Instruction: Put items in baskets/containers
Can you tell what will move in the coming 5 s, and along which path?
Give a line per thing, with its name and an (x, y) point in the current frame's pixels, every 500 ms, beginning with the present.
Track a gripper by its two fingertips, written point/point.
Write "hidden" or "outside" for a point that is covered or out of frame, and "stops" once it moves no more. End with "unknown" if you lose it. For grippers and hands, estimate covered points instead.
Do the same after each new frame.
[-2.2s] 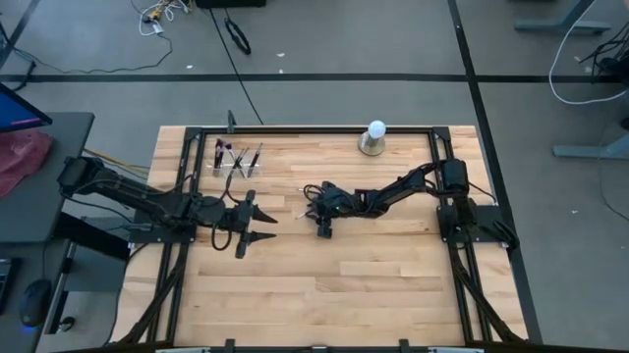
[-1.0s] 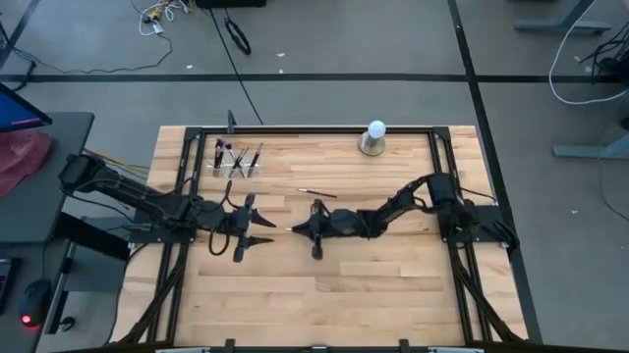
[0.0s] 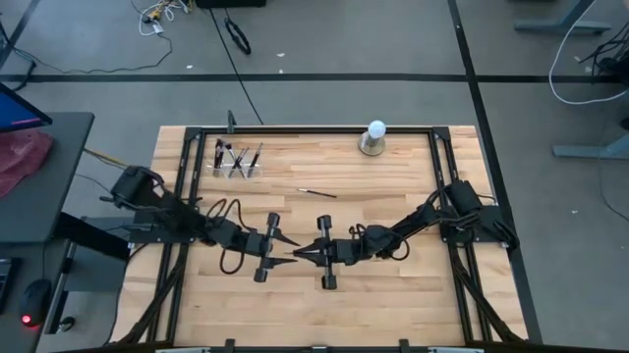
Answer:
black makeup brush: (304, 253) (303, 254) (303, 254) (300, 255) (300, 252) (300, 248) (301, 244) (301, 243) (301, 241) (285, 218) (270, 195)
robot's left gripper: (300, 246)/(297, 260) (310, 247)/(307, 261) (310, 251)/(309, 254) (309, 257)/(309, 257) (311, 252)/(311, 253) (303, 247)/(303, 247) (303, 246)/(303, 247) (304, 244)/(304, 249) (308, 239)/(307, 250) (308, 242)/(308, 243) (288, 216)/(289, 218)
robot's right gripper: (295, 254)/(295, 254) (292, 254)/(292, 253) (292, 254)/(292, 253) (290, 258)/(290, 254) (293, 258)/(294, 243) (310, 249)/(313, 237) (300, 242)/(301, 236) (300, 239)/(300, 238) (300, 239)/(300, 239) (300, 240)/(301, 239) (303, 246)/(304, 235)

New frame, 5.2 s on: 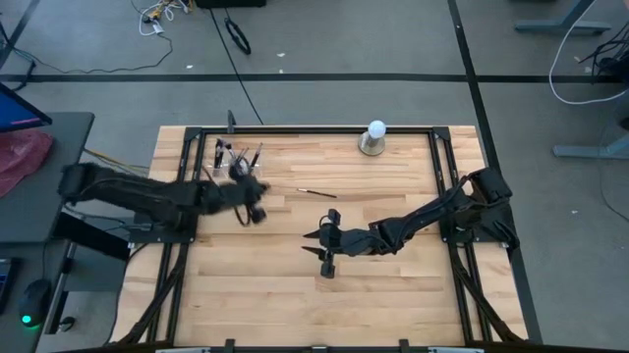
black makeup brush: (263, 186) hidden hidden hidden (254, 161) stops
thin black makeup brush: (316, 192) (316, 192) (316, 192) (316, 192) (316, 192) (316, 192) (316, 192) (316, 193) (309, 202) (297, 222) (298, 229)
robot's left gripper: (272, 189)/(272, 190) (250, 150)/(251, 151) (254, 153)/(255, 155) (254, 155)/(256, 157) (252, 147)/(258, 155) (270, 192)/(271, 201) (272, 215)/(272, 224) (273, 217)/(272, 226) (272, 217)/(272, 226) (275, 220)/(274, 234) (292, 224)/(290, 241)
robot's right gripper: (302, 247)/(304, 236) (301, 246)/(302, 237) (301, 246)/(302, 237) (301, 246)/(303, 237) (302, 245)/(303, 236) (301, 218)/(305, 206) (304, 199)/(309, 188) (311, 197)/(312, 195) (302, 206)/(302, 205) (288, 223)/(288, 222) (292, 231)/(292, 230)

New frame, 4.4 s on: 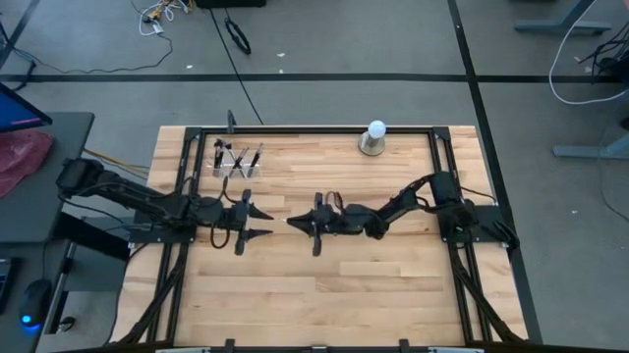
thin black makeup brush: (297, 221) (297, 228) (298, 233) (298, 235) (295, 231) (274, 207) (236, 171) hidden hidden hidden hidden
robot's left gripper: (274, 219)/(273, 231) (289, 225)/(287, 242) (308, 229)/(307, 242) (306, 236)/(306, 239) (307, 237)/(307, 238) (289, 206)/(289, 207) (241, 158)/(242, 159) (235, 158)/(236, 159) (234, 160)/(238, 163) (232, 153)/(240, 160) (250, 168)/(255, 176)
robot's right gripper: (288, 220)/(288, 219) (292, 230)/(292, 230) (291, 233)/(291, 232) (290, 233)/(290, 233) (293, 240)/(293, 235) (314, 247)/(314, 238) (315, 246)/(315, 239) (315, 246)/(315, 239) (315, 246)/(315, 239) (315, 243)/(315, 236) (339, 242)/(339, 238)

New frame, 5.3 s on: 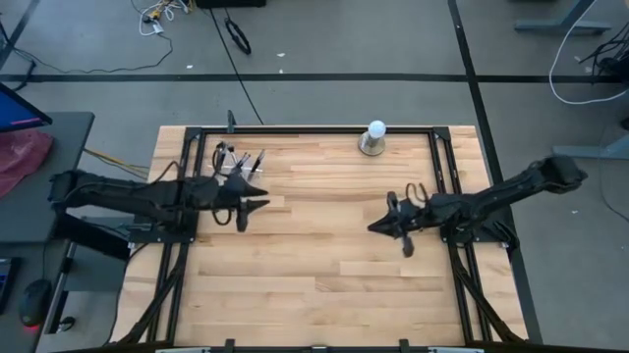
robot's left gripper: (267, 191)/(269, 199) (269, 195)/(270, 203) (269, 195)/(270, 203) (268, 194)/(270, 202) (268, 193)/(270, 201) (268, 191)/(270, 199) (257, 187)/(257, 188) (244, 190)/(244, 190) (243, 190)/(243, 190) (245, 193)/(245, 194) (246, 195)/(247, 195)
robot's right gripper: (366, 229)/(366, 229) (380, 218)/(380, 218) (382, 222)/(382, 222) (391, 215)/(391, 215) (395, 212)/(395, 212) stops

